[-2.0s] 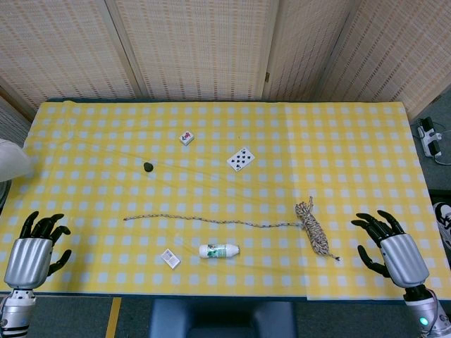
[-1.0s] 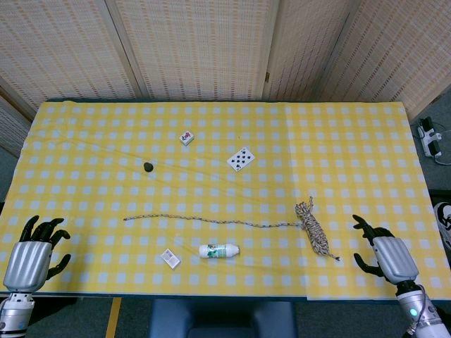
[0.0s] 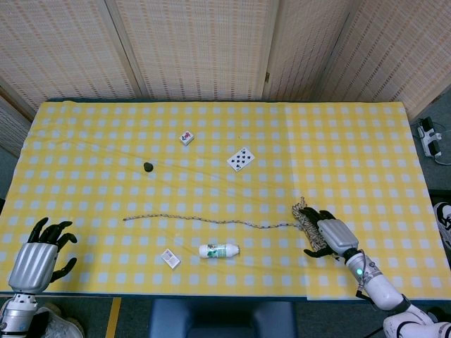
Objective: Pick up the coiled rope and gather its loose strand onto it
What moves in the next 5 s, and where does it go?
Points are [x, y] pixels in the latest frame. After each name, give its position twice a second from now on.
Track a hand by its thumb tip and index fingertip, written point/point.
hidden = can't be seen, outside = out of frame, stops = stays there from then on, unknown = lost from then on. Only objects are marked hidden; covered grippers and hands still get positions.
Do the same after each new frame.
coiled speckled rope: [302, 225] [290, 225] [291, 221] [289, 214] [290, 218] [290, 218] [290, 213] [289, 205] stops
left robot hand: [75, 259]/[75, 242] [76, 258]/[77, 241] [78, 258]/[79, 241] [78, 257]/[79, 240] [78, 258]/[78, 242] [79, 258]/[80, 242] [81, 252]/[82, 235] [122, 230]/[127, 214] [136, 221]/[141, 207] [143, 222]/[147, 211] [144, 219]/[147, 211]
right robot hand: [304, 251]/[300, 211] [297, 251]/[283, 211] [312, 242]/[304, 203] [316, 220]/[309, 182] [311, 227]/[302, 201] [308, 225]/[301, 204] [307, 220]/[303, 207] [305, 212]/[301, 199] stops

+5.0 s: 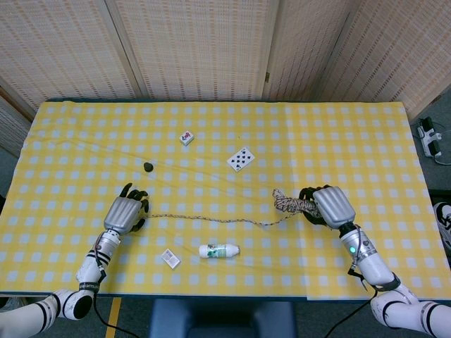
coiled speckled rope: [287, 205] [287, 205] [288, 204] [290, 204] [266, 220] [238, 232] [229, 217] [239, 188] [265, 167] [273, 172] [257, 199]
left robot hand: [144, 219]/[147, 211] [144, 219]/[146, 213] [144, 218]/[145, 215] [145, 218]/[146, 214] [155, 201]/[156, 197] [192, 200]/[194, 196] [203, 213]/[205, 209] [190, 226]/[192, 222] [162, 227]/[164, 222] [148, 219]/[150, 215] [155, 212]/[157, 207]
right robot hand: [304, 213]/[300, 200] [304, 213]/[300, 200] [304, 212]/[301, 199] [307, 212]/[303, 199] [280, 226]/[276, 213] [251, 239]/[245, 225] [236, 224]/[233, 210] [245, 198]/[246, 183] [268, 180]/[273, 165] [276, 184]/[281, 169] [265, 210]/[264, 190]

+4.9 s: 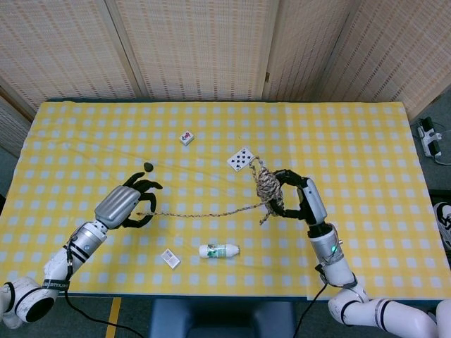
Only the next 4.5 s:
coiled speckled rope: [265, 190] [223, 232] [214, 237] [222, 217] [246, 195] [262, 194] [263, 200] [267, 200] [272, 198] [274, 197]
left robot hand: [151, 215]/[153, 211] [168, 199]/[171, 195] [207, 201]/[209, 198] [220, 227]/[223, 223] [213, 237]/[215, 233] [188, 224]/[190, 221] [185, 222]/[189, 217] [154, 212]/[161, 194] [114, 212]/[120, 184] [89, 224]/[92, 197]
right robot hand: [271, 202]/[272, 182] [237, 243]/[231, 224] [221, 247]/[218, 229] [228, 233]/[226, 211] [248, 209]/[252, 193] [263, 205]/[269, 188] [266, 211]/[270, 191] [270, 210]/[272, 191] [275, 209]/[277, 190] [278, 208]/[279, 189]

